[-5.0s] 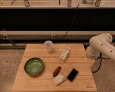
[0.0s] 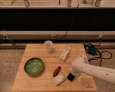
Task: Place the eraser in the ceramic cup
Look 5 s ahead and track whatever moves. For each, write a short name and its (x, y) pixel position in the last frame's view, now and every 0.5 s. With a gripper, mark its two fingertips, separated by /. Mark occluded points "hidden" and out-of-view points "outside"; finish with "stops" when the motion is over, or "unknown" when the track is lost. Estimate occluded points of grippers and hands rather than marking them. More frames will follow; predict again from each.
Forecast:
robot's right gripper: (78, 83)/(68, 72) (78, 83)/(68, 73) (79, 83)/(68, 74) (79, 84)/(68, 74) (79, 84)/(69, 74) (79, 84)/(69, 75) stops

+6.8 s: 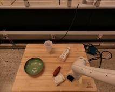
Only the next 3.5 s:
black rectangular eraser: (73, 75) (73, 75) (74, 76) (74, 74) (73, 68) (72, 63) (72, 58) (71, 54)
robot's right gripper: (79, 84)/(68, 75) (78, 81)/(69, 73) (74, 78)/(72, 76) (73, 76)/(73, 76) (73, 71)/(72, 70) (71, 62)/(70, 62) (71, 57)/(70, 57) (70, 54)/(69, 54)

